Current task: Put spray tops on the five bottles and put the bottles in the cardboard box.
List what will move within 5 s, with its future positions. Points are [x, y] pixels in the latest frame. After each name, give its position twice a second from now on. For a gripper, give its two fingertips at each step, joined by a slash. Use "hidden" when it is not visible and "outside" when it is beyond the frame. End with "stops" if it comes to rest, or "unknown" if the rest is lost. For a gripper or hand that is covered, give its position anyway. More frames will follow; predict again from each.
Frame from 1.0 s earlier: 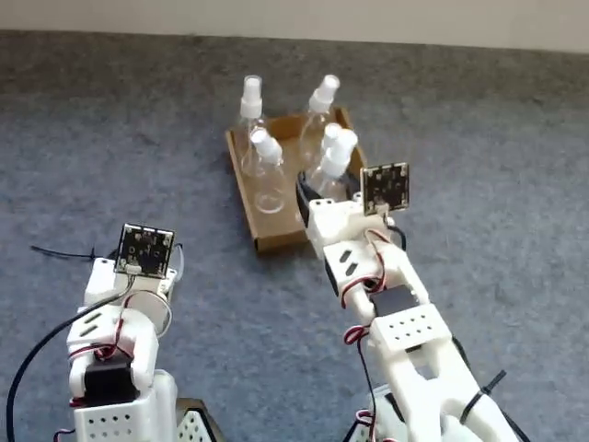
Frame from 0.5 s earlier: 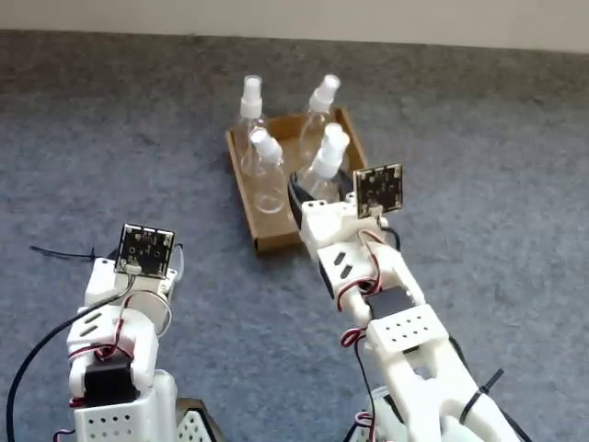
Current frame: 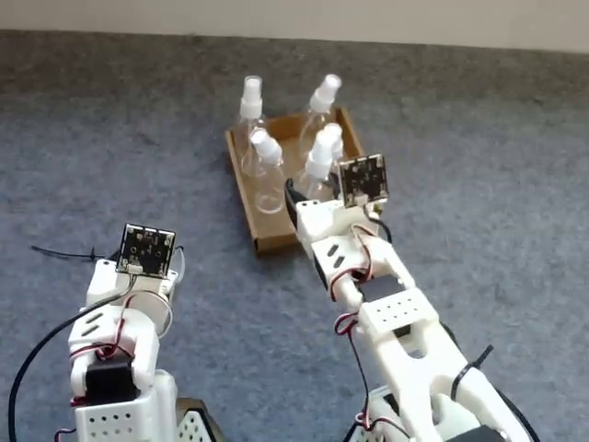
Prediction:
clear spray bottle: [314, 178] [315, 173] [310, 178] [309, 181] [308, 184] [306, 188] [312, 189] [315, 192] stops
clear spray bottle: [329, 167] [329, 167] [329, 167] [330, 164] [330, 162] [330, 159] [334, 147] [333, 147] [326, 150] [309, 146] [306, 155]
clear spray bottle: [251, 127] [251, 127] [251, 127] [251, 129] [251, 131] [250, 133] [250, 133] [250, 133] [250, 133] [241, 128] [231, 124]
clear spray bottle: [317, 122] [317, 122] [316, 124] [315, 125] [315, 126] [315, 126] [315, 126] [315, 126] [315, 126] [321, 121] [328, 117]
right gripper: [289, 180]/[330, 175] [288, 170]/[333, 165] [285, 175]/[329, 170] [285, 180]/[329, 173] [284, 185]/[329, 176] [283, 190]/[329, 179] [290, 187]/[341, 179] [293, 184]/[344, 178] [301, 206]/[351, 200] [312, 245]/[360, 238] [324, 254]/[371, 250]

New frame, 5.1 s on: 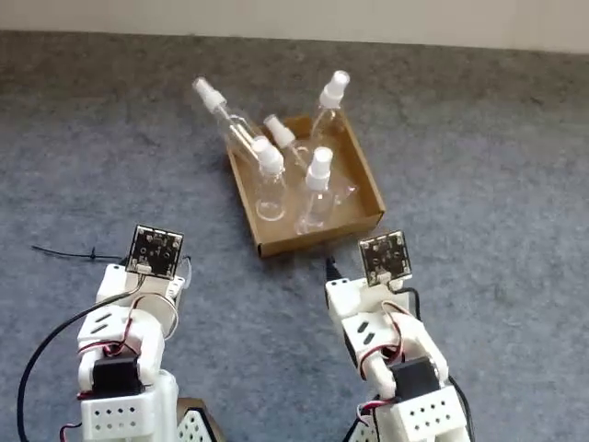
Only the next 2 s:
left gripper: [139, 256]/[156, 259] [141, 262]/[157, 264] [142, 278]/[158, 281] [144, 294]/[159, 297] [144, 304]/[159, 307]
right gripper: [329, 259]/[375, 255] [335, 283]/[347, 282] [337, 296]/[349, 294] [339, 309]/[351, 307] [340, 317]/[352, 314]

